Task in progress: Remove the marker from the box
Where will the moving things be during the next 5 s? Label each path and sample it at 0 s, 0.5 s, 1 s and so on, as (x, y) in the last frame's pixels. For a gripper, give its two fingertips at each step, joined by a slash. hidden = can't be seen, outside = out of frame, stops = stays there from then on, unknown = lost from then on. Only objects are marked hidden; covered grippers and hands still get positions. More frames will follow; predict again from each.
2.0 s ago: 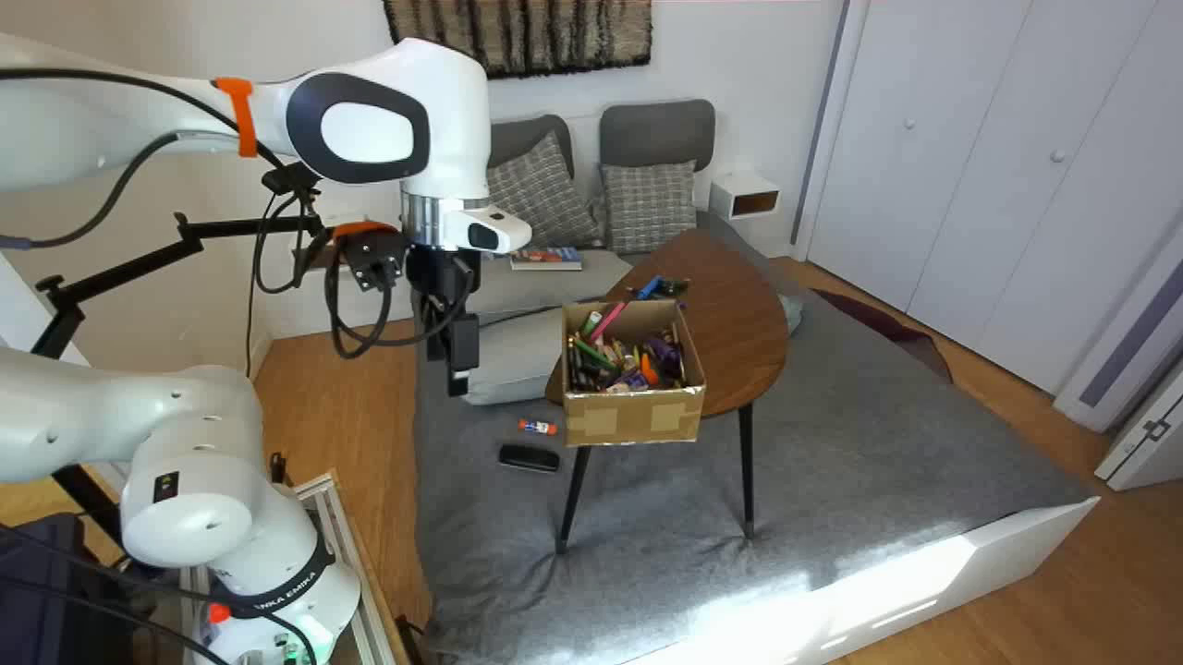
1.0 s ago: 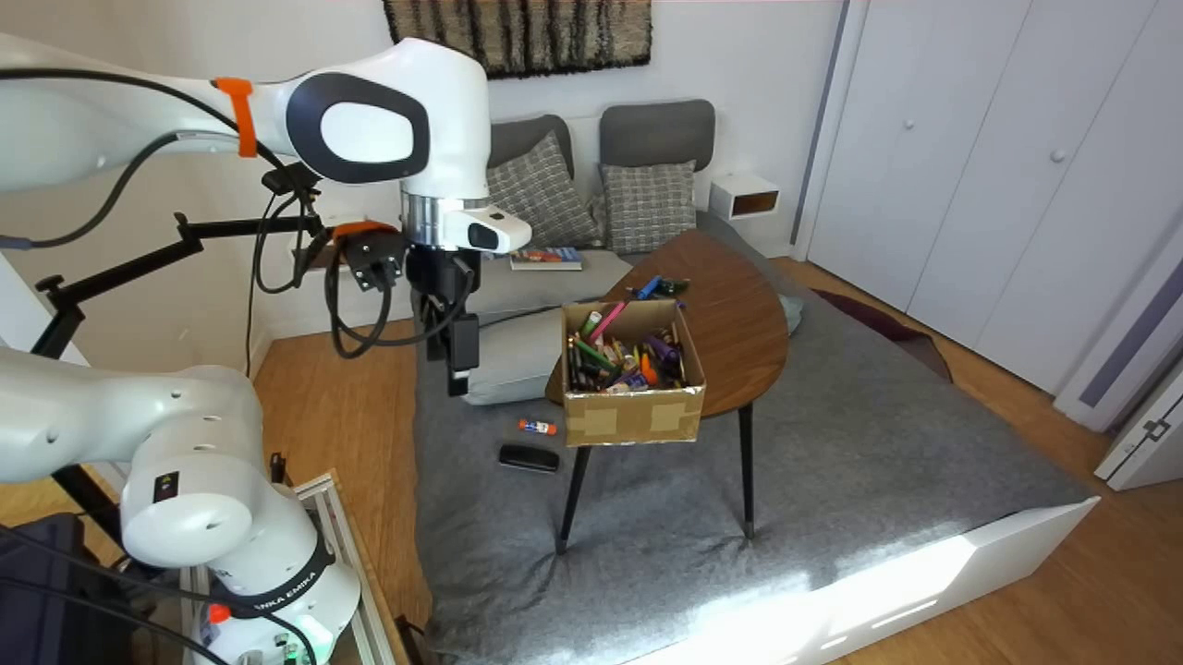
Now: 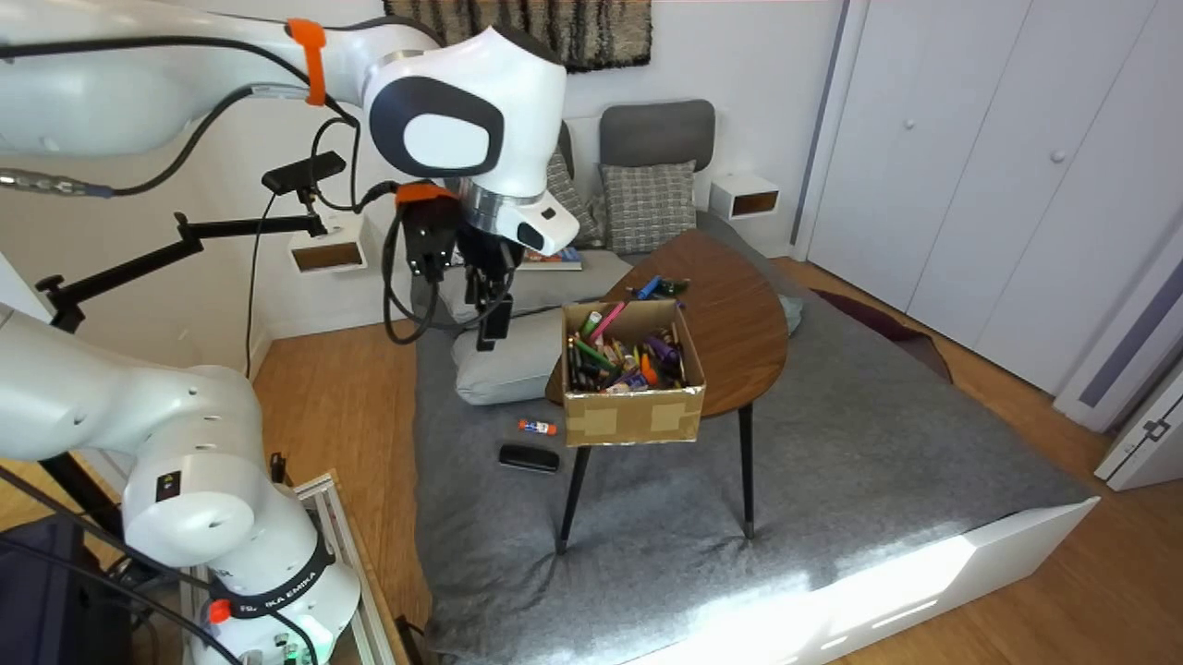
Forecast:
dark marker: (608, 360) (608, 360) (608, 360) (608, 360) (608, 360) (608, 360) (608, 360) (608, 360) (608, 358) (607, 340) (608, 310)
gripper: (486, 350)/(476, 307) (546, 346)/(542, 304) (570, 354)/(566, 311) (570, 357)/(566, 315) (583, 369)/(580, 334) (591, 367)/(590, 353) (595, 376)/(594, 366) (593, 380)/(593, 367) (593, 378)/(593, 371) (602, 355)/(601, 348) (604, 318)/(602, 311)

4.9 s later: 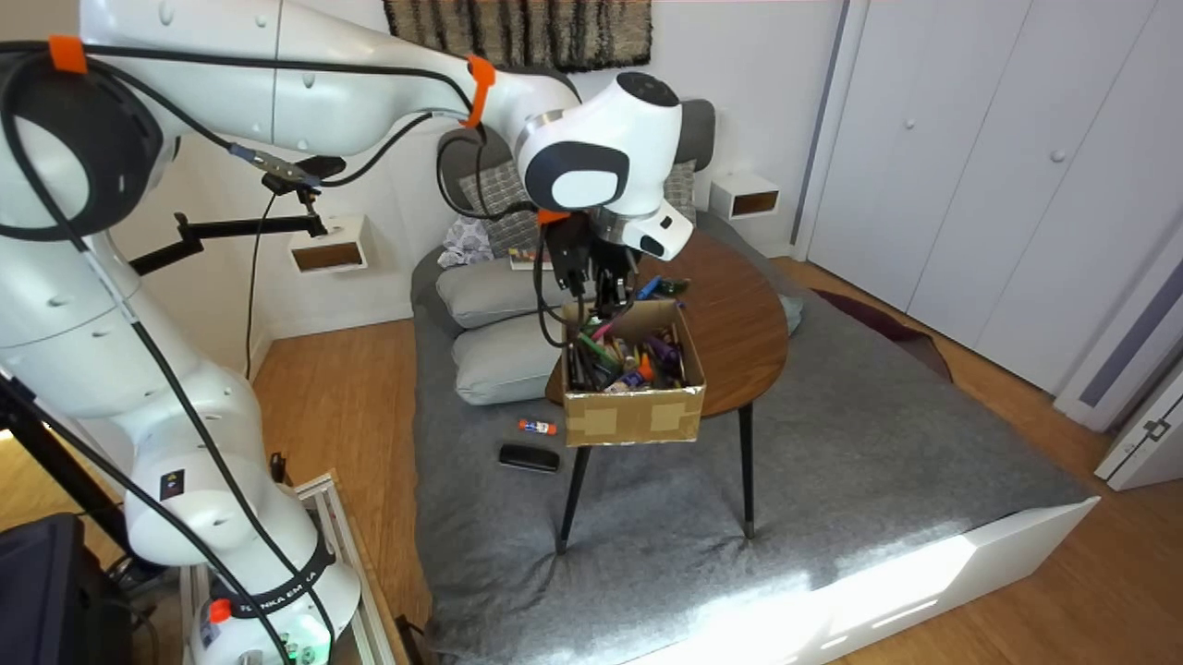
dark marker: (608, 310) (607, 300) (608, 262) (625, 247) (638, 253) (650, 259) (662, 271) (674, 289) (682, 301) (677, 301) (669, 299)
gripper: (605, 320)/(603, 313) (605, 316)/(602, 309) (603, 260)/(599, 255) (630, 250)/(628, 244) (640, 260)/(639, 254) (644, 263)/(644, 257) (677, 278)/(679, 273) (691, 302)/(694, 297) (688, 305)/(691, 301) (683, 307)/(687, 303) (671, 315)/(674, 312)

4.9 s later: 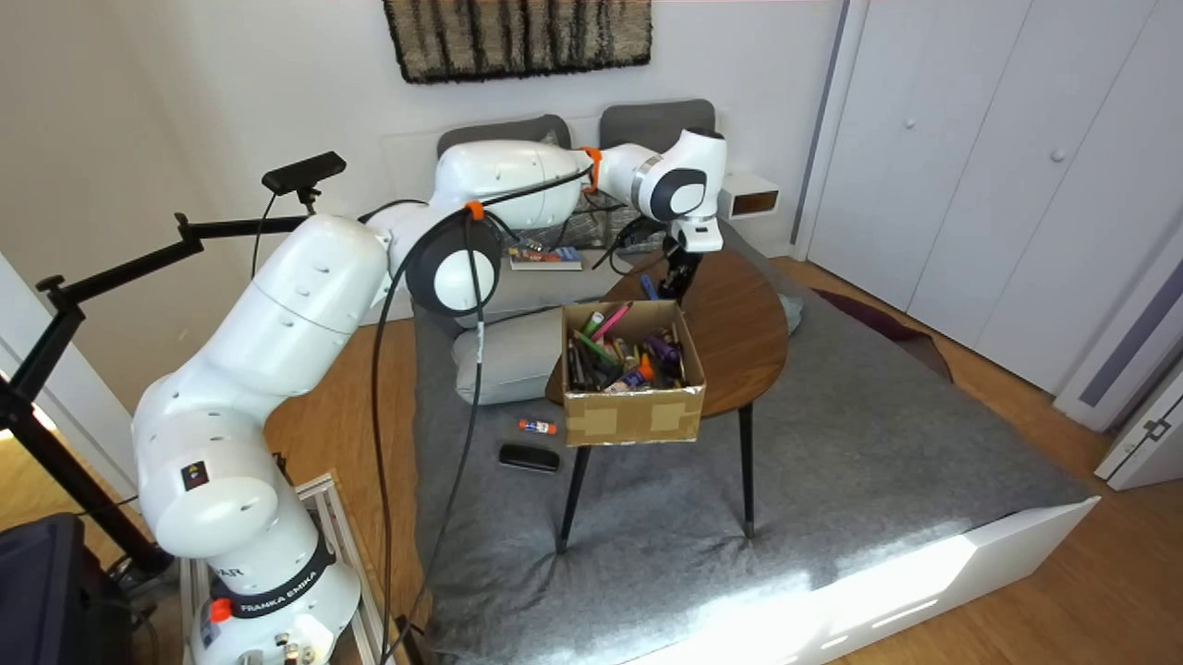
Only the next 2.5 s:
gripper: (672, 315)/(676, 312) (673, 311)/(676, 308) (673, 314)/(680, 305) (672, 296)/(685, 275) (680, 263)/(681, 239) (681, 249)/(664, 227)

